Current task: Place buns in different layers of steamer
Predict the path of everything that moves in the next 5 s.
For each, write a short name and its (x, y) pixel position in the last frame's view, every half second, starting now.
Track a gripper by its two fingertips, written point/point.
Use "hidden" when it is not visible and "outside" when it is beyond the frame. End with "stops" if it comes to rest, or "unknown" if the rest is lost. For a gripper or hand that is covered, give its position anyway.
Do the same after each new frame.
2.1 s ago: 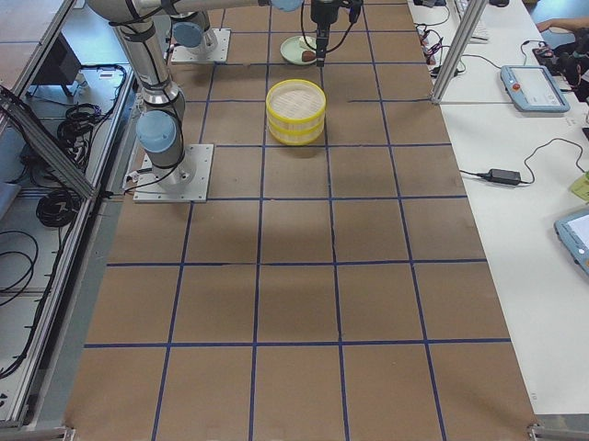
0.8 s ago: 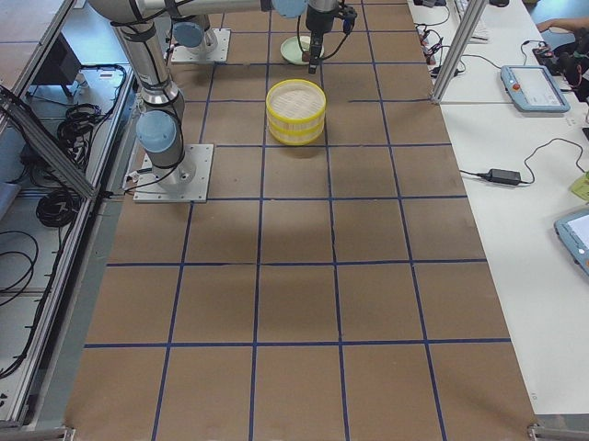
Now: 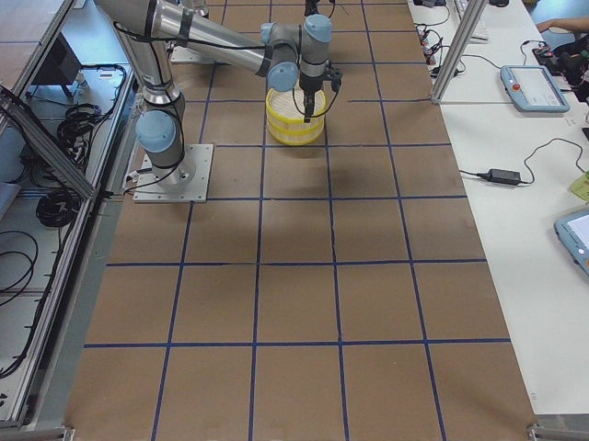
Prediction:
yellow steamer top layer: (295, 105) (295, 105) (295, 105) (301, 106) (309, 109) (314, 116) (311, 136) (310, 147) (308, 154) (308, 139) (308, 124)
robot's left gripper: (305, 15)/(306, 27) (309, 27)/(311, 39) (309, 31)/(312, 42) (305, 37)/(308, 46) (307, 40)/(308, 41) (312, 30)/(312, 32) (319, 33)/(320, 34) (319, 61)/(320, 61) (309, 94)/(310, 94) (304, 93)/(311, 98) (320, 58)/(324, 70)
robot's right gripper: (306, 104)/(307, 121) (304, 114)/(306, 132) (303, 119)/(305, 131) (303, 123)/(303, 125) (307, 121)/(307, 123) (319, 142)/(319, 144) (320, 173)/(320, 175) (318, 179)/(319, 180) (318, 179)/(318, 181) (317, 178)/(318, 180) (316, 162)/(316, 164)

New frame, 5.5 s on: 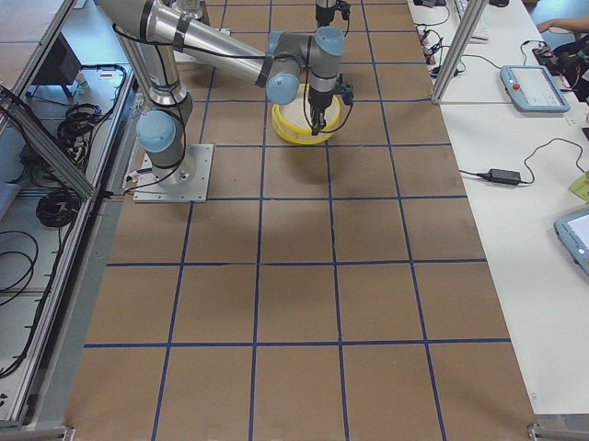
robot's left gripper: (318, 39)/(320, 51) (307, 43)/(308, 56) (305, 49)/(306, 57) (307, 51)/(307, 52) (315, 35)/(316, 35) (318, 36)/(318, 36) (318, 39)/(319, 39) (316, 49)/(316, 49) (308, 73)/(308, 74) (306, 74)/(312, 78) (315, 33)/(322, 42)
robot's right gripper: (314, 129)/(314, 131) (311, 119)/(311, 120) (308, 118)/(309, 119) (306, 121)/(306, 122) (304, 120)/(304, 122) (303, 120)/(303, 121) (306, 115)/(307, 122) (316, 83)/(318, 99) (323, 52)/(322, 70) stops

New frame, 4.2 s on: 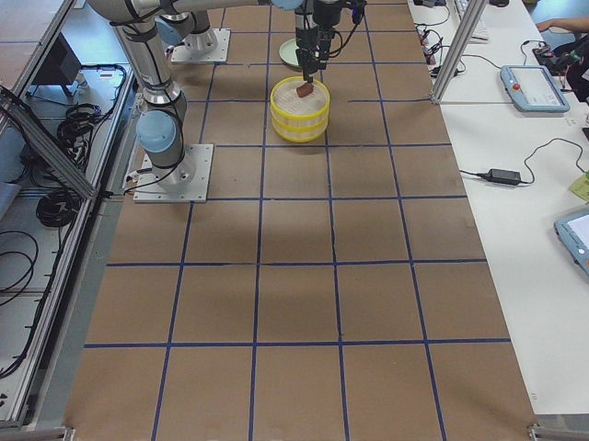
robot's left gripper: (307, 79)/(309, 80) (309, 62)/(318, 70) (311, 9)/(316, 18) outside stops

